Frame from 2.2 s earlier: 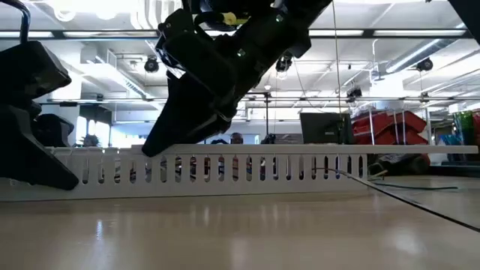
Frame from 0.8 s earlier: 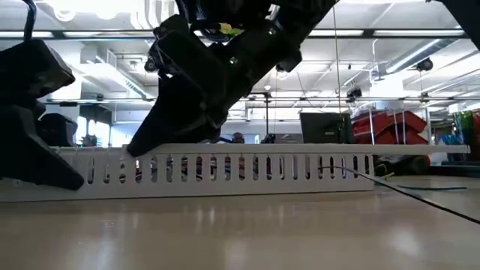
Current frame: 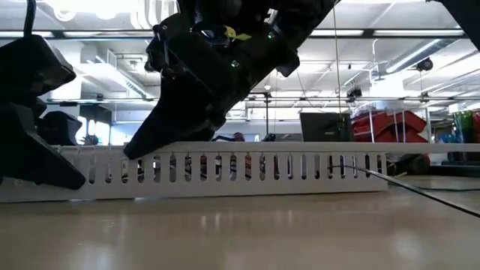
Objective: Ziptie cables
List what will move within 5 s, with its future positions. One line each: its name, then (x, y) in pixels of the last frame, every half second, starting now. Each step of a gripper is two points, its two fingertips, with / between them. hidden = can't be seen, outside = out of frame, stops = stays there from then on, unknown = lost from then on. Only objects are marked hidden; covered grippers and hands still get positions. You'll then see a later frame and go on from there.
white slotted cable duct: (182, 173) (182, 173) (182, 173) (182, 173) (182, 173) (184, 173) (187, 170) (191, 173) stops
thin black cable: (406, 187) (405, 187) (404, 187) (403, 187) (403, 187) (405, 188) (408, 178) (409, 185) (411, 174) (413, 172) (411, 179)
left gripper: (82, 184)/(88, 177) (84, 184)/(90, 177) (87, 184)/(92, 177) (88, 184)/(92, 177) (88, 184)/(92, 177) (87, 184)/(92, 177) (91, 183)/(96, 176) (95, 184)/(100, 177) (98, 184)/(103, 177) (87, 187)/(97, 179) (70, 196)/(90, 184)
right gripper: (128, 157)/(140, 154) (134, 152)/(144, 150) (140, 148)/(148, 146) (144, 152)/(155, 151) (148, 160)/(158, 157) (145, 160)/(157, 157) (140, 157)/(151, 155) (135, 159)/(147, 156) (133, 158)/(145, 155) (128, 158)/(140, 155) (128, 159)/(141, 156)

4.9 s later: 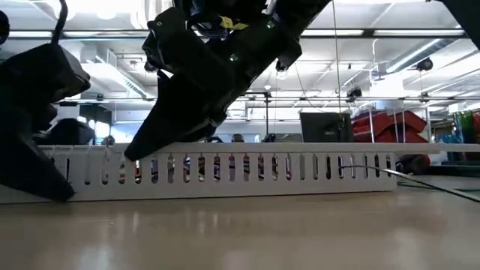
white slotted cable duct: (194, 172) (191, 172) (192, 170) (197, 172) (203, 172) stops
white duct cover: (301, 148) (297, 148) (291, 145) (286, 149) (288, 149) (288, 149) (287, 149) (254, 148) (246, 148) stops
left gripper: (71, 197)/(91, 184) (70, 194)/(83, 184) (72, 194)/(84, 184) (84, 194)/(93, 184) (90, 193)/(98, 184) (92, 193)/(99, 184) (91, 193)/(99, 184) (87, 193)/(96, 184) (70, 195)/(82, 185) (50, 196)/(66, 186) (30, 198)/(49, 187)
right gripper: (129, 159)/(141, 156) (126, 158)/(139, 155) (108, 156)/(123, 153) (85, 115)/(109, 130) (138, 121)/(148, 133) (176, 148)/(184, 148) (185, 157)/(192, 154) (141, 158)/(152, 155) (131, 158)/(142, 155) stops

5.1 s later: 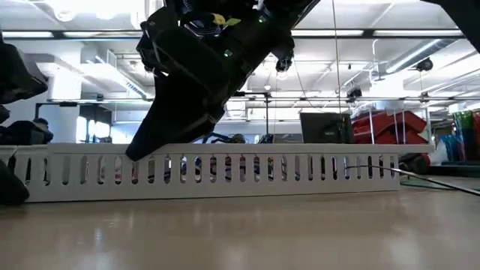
white slotted cable duct: (205, 172) (203, 170) (209, 170) (209, 170) (213, 171) (213, 171) (215, 171) (211, 167) (212, 170) stops
white duct cover: (245, 149) (239, 146) (244, 147) (247, 146) (251, 148) (251, 148) (256, 148) (251, 141) (254, 146) (221, 148) (205, 146)
thin black cable: (414, 175) (413, 162) (415, 170) (417, 167) (418, 170) (418, 169) (419, 171) (419, 164) (421, 173) (421, 170) (421, 166)
left gripper: (25, 198)/(46, 187) (20, 199)/(45, 187) (31, 197)/(52, 187) (27, 199)/(49, 187) (37, 197)/(57, 187) (39, 197)/(58, 187) (41, 197)/(59, 187) (31, 198)/(54, 187) (31, 199)/(54, 187) (33, 198)/(54, 187) (36, 198)/(56, 187)
right gripper: (131, 159)/(142, 156) (123, 157)/(135, 154) (134, 157)/(145, 154) (126, 158)/(139, 155) (155, 158)/(165, 155) (155, 159)/(165, 156) (155, 159)/(166, 156) (147, 157)/(156, 153) (139, 160)/(149, 154) (107, 160)/(121, 157) (85, 160)/(103, 156)

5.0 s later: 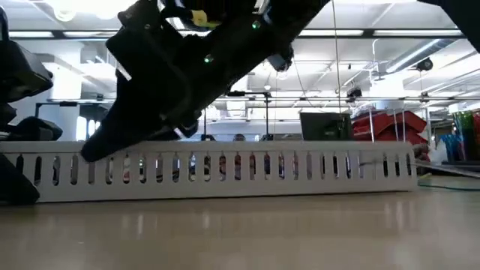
white duct cover: (205, 146) (212, 147) (218, 148) (220, 149) (217, 149) (215, 149) (218, 149) (219, 149) (218, 149) (217, 149) (221, 150)
thin green cable: (449, 187) (449, 187) (449, 187) (449, 187) (449, 187) (449, 187) (449, 187) (449, 187) (449, 187) (449, 187) (427, 184)
left gripper: (36, 198)/(56, 187) (44, 197)/(61, 186) (52, 196)/(65, 186) (55, 196)/(67, 186) (50, 196)/(64, 186) (49, 196)/(63, 186) (52, 196)/(66, 186) (54, 196)/(67, 186) (52, 196)/(65, 186) (51, 197)/(65, 186) (79, 180)/(89, 170)
right gripper: (85, 160)/(103, 156) (96, 160)/(112, 157) (106, 161)/(121, 157) (109, 161)/(124, 157) (102, 161)/(118, 157) (100, 161)/(116, 157) (105, 161)/(120, 157) (108, 161)/(123, 157) (105, 161)/(120, 157) (104, 161)/(119, 157) (137, 118)/(144, 101)

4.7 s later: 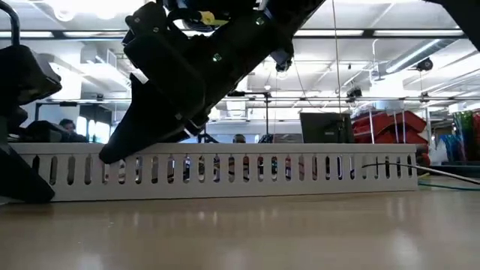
white slotted cable duct: (221, 172) (226, 170) (230, 170) stops
white duct cover: (217, 149) (224, 150) (230, 152) stops
thin black cable: (422, 168) (414, 172) (409, 175) stops
thin green cable: (449, 187) (413, 182) (391, 179) stops
left gripper: (51, 197)/(65, 186) (98, 168)/(105, 159) (140, 126)/(148, 118) (170, 52)/(188, 38) outside outside (187, 18)/(215, 10) (178, 24)/(204, 15) (163, 33)/(186, 24) (148, 43)/(167, 33) (148, 67)/(161, 56)
right gripper: (103, 161)/(119, 157) (159, 90)/(161, 63) (193, 47)/(186, 6) outside (384, 40)/(409, 34) (392, 27)/(409, 22) (416, 7)/(424, 6) (416, 16)/(420, 12) (393, 42)/(397, 32) (371, 69)/(374, 52) (368, 79)/(376, 57)

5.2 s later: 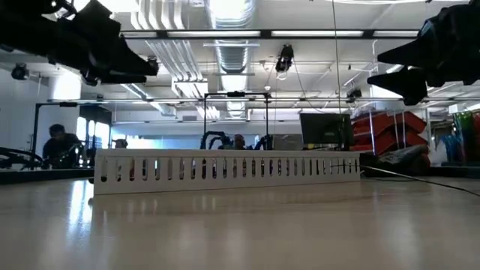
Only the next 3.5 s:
left gripper: (145, 79)/(157, 72) (149, 73)/(156, 62) (136, 56)/(121, 32) (128, 47)/(96, 12) (127, 54)/(100, 24) (132, 70)/(114, 49) (134, 84)/(118, 66) (136, 92)/(119, 76)

